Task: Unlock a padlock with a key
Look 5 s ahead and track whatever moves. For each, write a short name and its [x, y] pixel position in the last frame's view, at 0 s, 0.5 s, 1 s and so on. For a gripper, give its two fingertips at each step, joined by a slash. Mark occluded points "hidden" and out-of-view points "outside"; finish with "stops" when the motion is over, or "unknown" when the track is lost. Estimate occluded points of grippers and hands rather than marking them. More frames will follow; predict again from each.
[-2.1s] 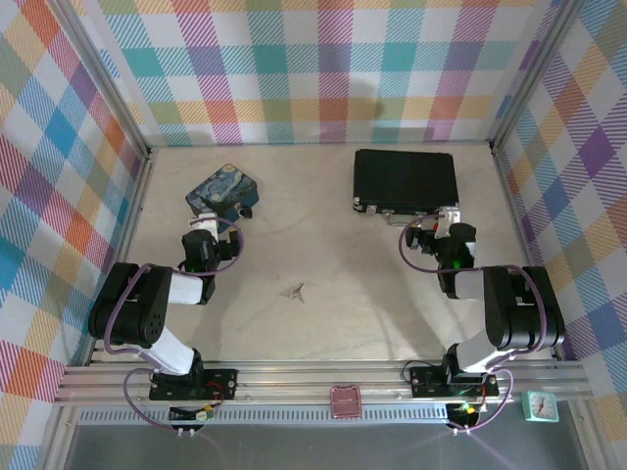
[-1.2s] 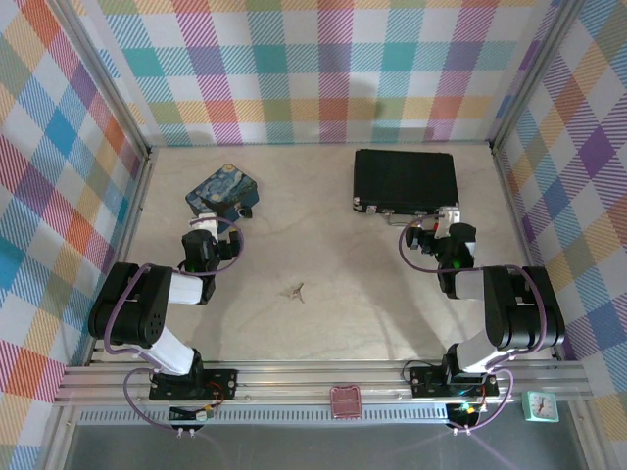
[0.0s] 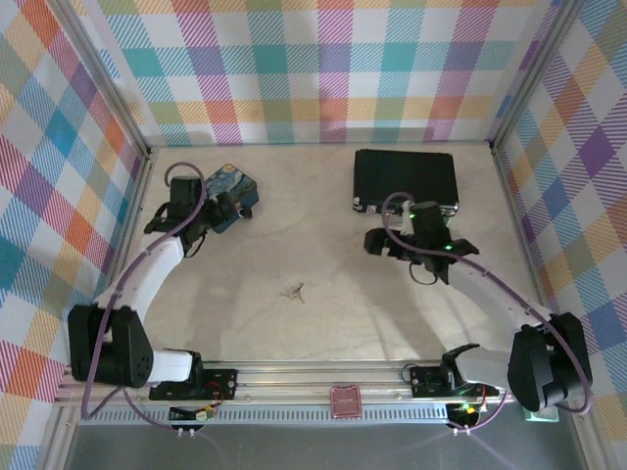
blue Starry Night tin box: [222, 199] [222, 199] [233, 202] [253, 211] [274, 220] [295, 229] stops
small black padlock: [245, 211] [245, 211] [255, 217] hidden hidden hidden [315, 254] stops
small keys on a ring: [294, 292] [294, 292] [294, 292] [294, 292] [294, 292] [294, 292] [296, 295] [311, 296] [339, 298] [348, 291] [352, 294]
robot's left gripper: [187, 215]/[221, 203] [195, 162]/[227, 153] [212, 174]/[238, 168] [272, 185]/[297, 184] [245, 179]/[272, 170] [221, 213]/[247, 200] [217, 225]/[243, 211] [219, 240]/[244, 225] [265, 251]/[290, 241] [292, 257]/[313, 243] [283, 248]/[306, 233]
robot's right gripper: [373, 237]/[404, 241] [337, 264]/[367, 263] [338, 259]/[370, 255] [342, 267]/[370, 264] [312, 290]/[330, 284] [290, 289]/[303, 282] [295, 290]/[305, 285] [304, 287]/[305, 287] [344, 292]/[345, 292] [347, 277]/[347, 277] [362, 294]/[371, 294]

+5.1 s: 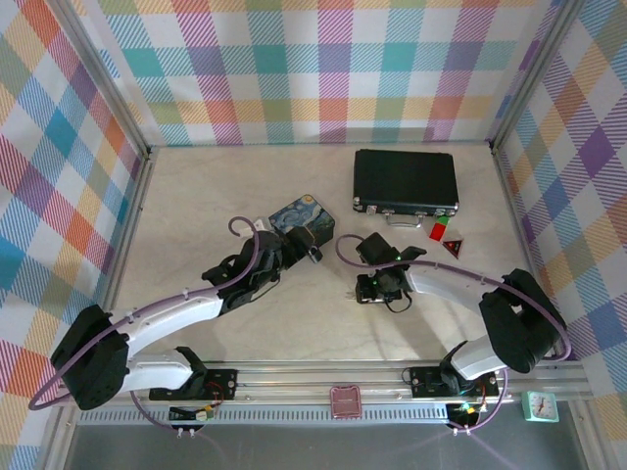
small keys on a ring: [353, 295] [353, 295] [353, 295] [353, 286] [353, 260] [345, 251] [343, 251] [340, 250] [337, 242] [340, 247] [340, 246]
robot's left gripper: [281, 247]/[305, 232] [265, 242]/[289, 226] [259, 242]/[283, 226] [266, 242]/[291, 227] [306, 246]/[324, 238] [329, 236]/[340, 232] [336, 236]/[340, 234] [332, 233]/[332, 233] [335, 228]/[336, 228] [340, 227]/[340, 227] [339, 222]/[340, 222]
robot's right gripper: [364, 295]/[373, 294] [354, 289]/[367, 284] [360, 291]/[367, 288] [364, 286]/[365, 286] [363, 259]/[363, 259] [352, 246]/[352, 246] [350, 245]/[351, 245] [349, 242]/[361, 240] [346, 238]/[351, 234] [340, 240]/[342, 237] [340, 241]/[340, 241]

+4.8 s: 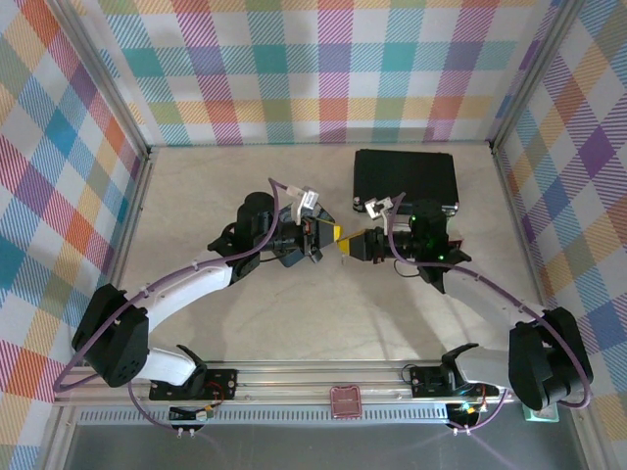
small keys on a ring: [341, 250] [339, 241] [341, 237] [338, 235] [334, 235] [333, 235] [337, 225] stops
robot's left gripper: [341, 225]/[341, 225] [317, 210]/[334, 211] [319, 224]/[331, 212] [326, 224]/[332, 215] [326, 224]/[328, 221] [325, 219]/[325, 219] [330, 203]/[330, 203] [334, 199]/[334, 199] stops
robot's right gripper: [339, 242]/[341, 240] [343, 244]/[343, 244] [344, 236]/[345, 236] [342, 232]/[342, 231] [339, 233]/[339, 232] [333, 237]/[347, 222] [351, 211]/[363, 205] [343, 219]/[347, 216] [343, 215]/[345, 212] stops

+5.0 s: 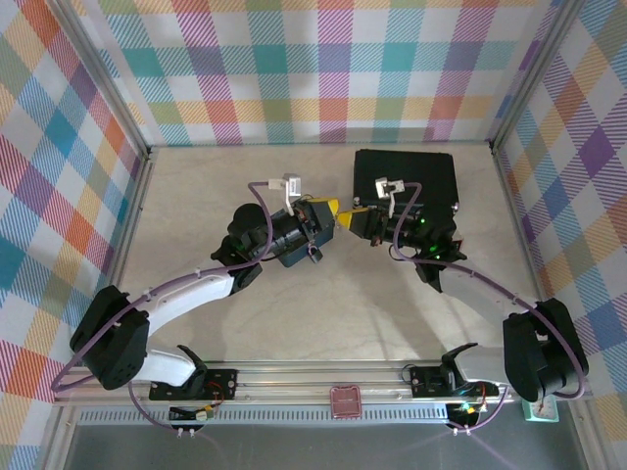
blue Starry Night tin box: [297, 230] [297, 230] [297, 230] [287, 223] [283, 220] [282, 219] [282, 219] [282, 219] [280, 214] [271, 215] [272, 219]
small black padlock: [315, 254] [315, 254] [315, 254] hidden [300, 242] hidden hidden hidden hidden hidden hidden
small keys on a ring: [337, 221] hidden hidden hidden [380, 249] [377, 247] [375, 245] [375, 245] [372, 246] [362, 249] [346, 255]
robot's left gripper: [335, 198]/[335, 198] [290, 196]/[311, 192] [319, 246]/[343, 240] [327, 230]/[350, 221] [296, 222]/[323, 216] [287, 252]/[307, 249] [292, 247]/[309, 241] [294, 239]/[309, 234] [296, 233]/[304, 231] [294, 233]/[296, 232] [297, 236]/[299, 235]
robot's right gripper: [341, 213]/[341, 213] [352, 230]/[352, 230] [386, 241]/[387, 241] [401, 240]/[402, 240] [387, 246]/[388, 246] [379, 245]/[380, 245] [380, 243]/[380, 243] [380, 242]/[380, 242] [379, 245]/[379, 245] [370, 244]/[370, 244] [351, 251]/[351, 251]

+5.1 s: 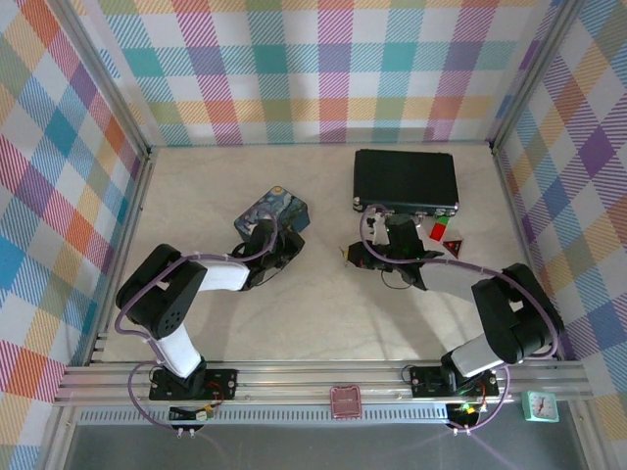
blue Starry Night tin box: [272, 219] [279, 212] [284, 208] [284, 208] [284, 208] [284, 208] [287, 208] [286, 207] [283, 209] stops
small keys on a ring: [344, 256] [327, 260] [321, 253] [318, 247] [316, 245] [314, 242] [315, 242] [318, 241] [316, 241] [314, 242] [307, 246]
robot's left gripper: [297, 238]/[299, 236] [303, 230]/[304, 229] [305, 224]/[306, 222] [305, 224]/[306, 223] [305, 223]/[306, 222] [306, 223]/[306, 222] [308, 223]/[309, 222] [309, 223]/[310, 222] [306, 224]/[307, 223] stops
robot's right gripper: [347, 251]/[348, 251] [331, 257]/[332, 257] [324, 247]/[324, 247] [321, 240]/[321, 240] [318, 237]/[318, 238] [316, 236]/[316, 236] [317, 234]/[317, 235] [319, 232]/[319, 232] [319, 227]/[319, 228] [319, 232]/[319, 233] [308, 240]/[308, 240]

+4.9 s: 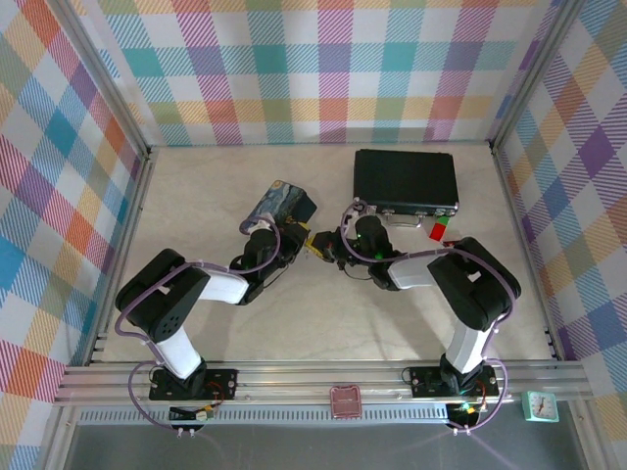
blue Starry Night tin box: [279, 212] [292, 215] [284, 219] [276, 222] stops
small keys on a ring: [306, 247] [313, 241] [317, 246] [321, 251] [323, 252] [321, 249] [328, 246] [334, 244] [332, 241] stops
robot's left gripper: [304, 227]/[306, 226] [311, 229]/[312, 228] [300, 234]/[302, 233] [288, 247]/[299, 241] [291, 231]/[303, 226] [317, 228]/[324, 227] [323, 224]/[323, 223] [335, 223]/[335, 223] [334, 220]/[334, 219] [331, 215]/[331, 215] [330, 216]/[330, 216]
robot's right gripper: [309, 239]/[309, 240] [320, 236]/[320, 236] [327, 251]/[327, 251] [325, 256]/[326, 256] [324, 246]/[324, 246] [323, 245]/[324, 245] [325, 241]/[328, 239] [335, 237]/[341, 234] [333, 236]/[337, 234] stops

